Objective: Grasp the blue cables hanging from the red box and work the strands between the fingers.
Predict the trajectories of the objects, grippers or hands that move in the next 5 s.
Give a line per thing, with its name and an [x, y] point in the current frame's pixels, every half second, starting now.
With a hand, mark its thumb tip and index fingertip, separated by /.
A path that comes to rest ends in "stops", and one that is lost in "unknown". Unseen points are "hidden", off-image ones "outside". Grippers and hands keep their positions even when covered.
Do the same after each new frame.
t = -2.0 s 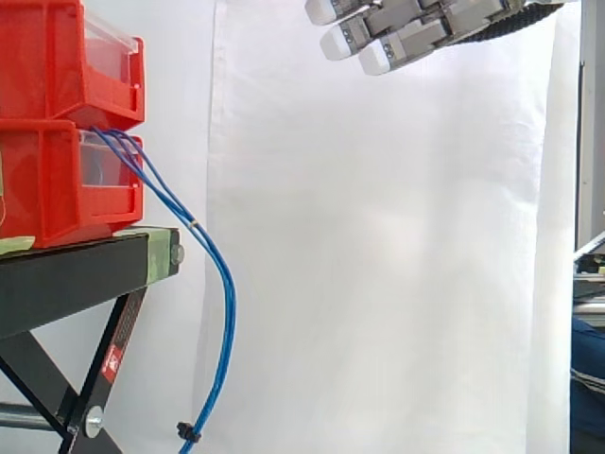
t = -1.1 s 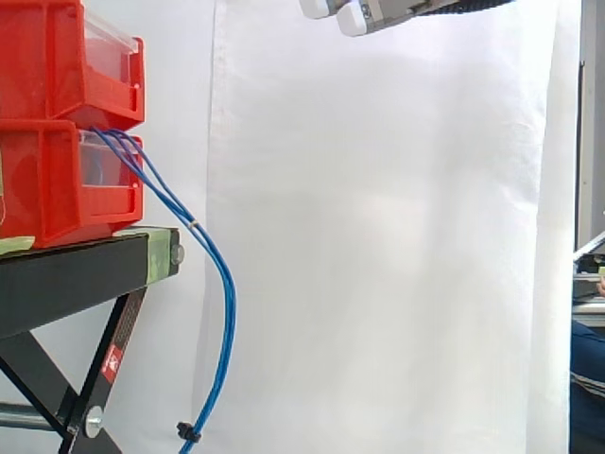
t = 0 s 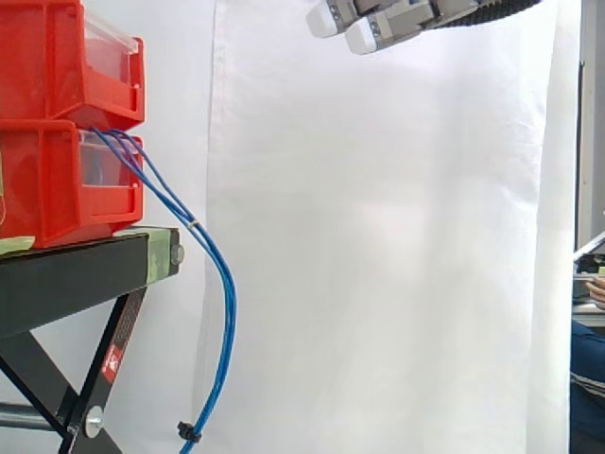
five-fingered robot hand: outside [402, 0]/[279, 0] [430, 0]/[302, 68] [454, 0]/[323, 114] [419, 59]/[297, 178] [395, 122]/[282, 239] [363, 148]/[250, 258] [329, 166]/[218, 271] [293, 177]/[186, 281] [258, 188]/[154, 291] [225, 176]/[124, 281]

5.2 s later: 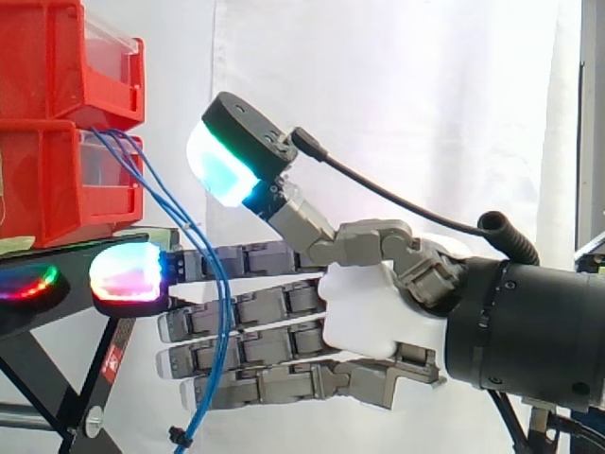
five-fingered robot hand: [212, 166]/[113, 271] [207, 158]/[110, 264] [206, 155]/[109, 261] [204, 156]/[110, 260] [199, 161]/[110, 263] [200, 177]/[114, 275] [200, 220]/[124, 316] [188, 248]/[127, 344] [176, 240]/[112, 341] [172, 208]/[96, 316] [174, 185]/[93, 299]

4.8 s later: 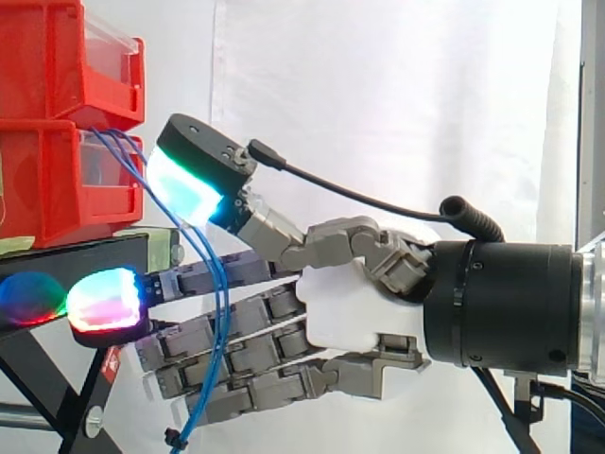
blue cable bundle: [215, 269] [216, 269] [224, 265] [270, 257] [266, 259] [248, 261] [230, 264] [252, 262] [264, 261] [271, 261] [275, 261]
five-fingered robot hand: [173, 187]/[92, 301] [175, 181]/[95, 296] [174, 183]/[97, 298] [173, 184]/[99, 308] stops

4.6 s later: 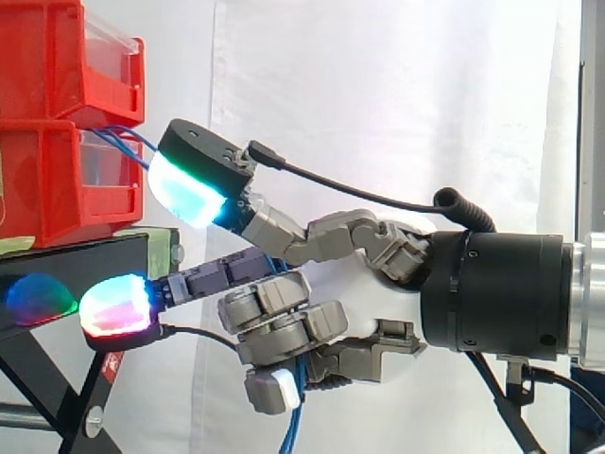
five-fingered robot hand: [176, 192]/[104, 305] [176, 191]/[103, 308] [176, 189]/[101, 311] [172, 189]/[106, 309] [167, 189]/[112, 305] [162, 188]/[117, 302] [162, 190]/[118, 304] stops

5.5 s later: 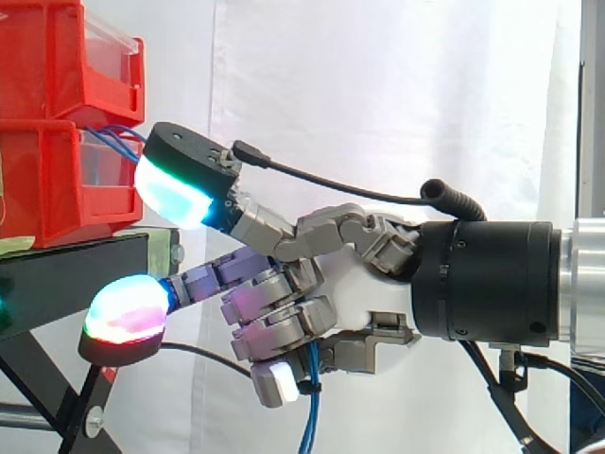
blue cable bundle: [280, 261] [280, 261] [287, 272] [306, 254] [313, 247] [317, 243] [316, 238] [313, 229] [314, 217] [314, 209] [319, 204]
five-fingered robot hand: [163, 194]/[119, 307] [163, 194]/[119, 307] [171, 228]/[134, 343] [199, 148]/[163, 268] [221, 87]/[183, 205] [239, 57]/[202, 169] [245, 61]/[216, 165] [240, 60]/[220, 148] [238, 62]/[227, 130] [234, 67]/[229, 119] [230, 70]/[227, 113]

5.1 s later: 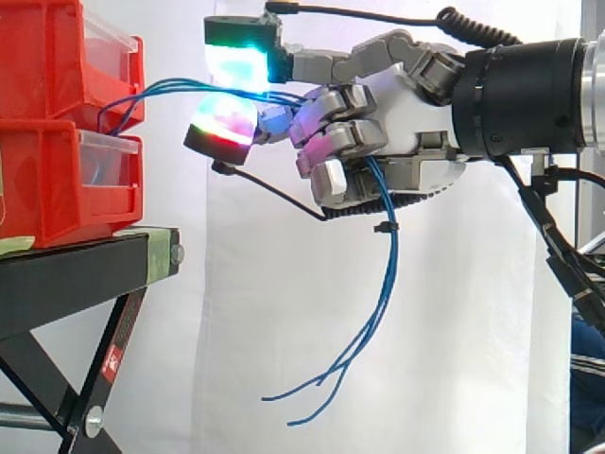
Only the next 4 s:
blue cable bundle: [320, 203] [320, 203] [320, 204] [315, 202] [307, 200] [298, 215] [294, 221] stops
five-fingered robot hand: [230, 71]/[226, 113] [228, 74]/[224, 114] [225, 76]/[221, 114] [217, 72]/[212, 111] [205, 67]/[200, 109] [191, 84]/[185, 125] [183, 91]/[171, 132] [184, 90]/[172, 131] [191, 97]/[170, 136]

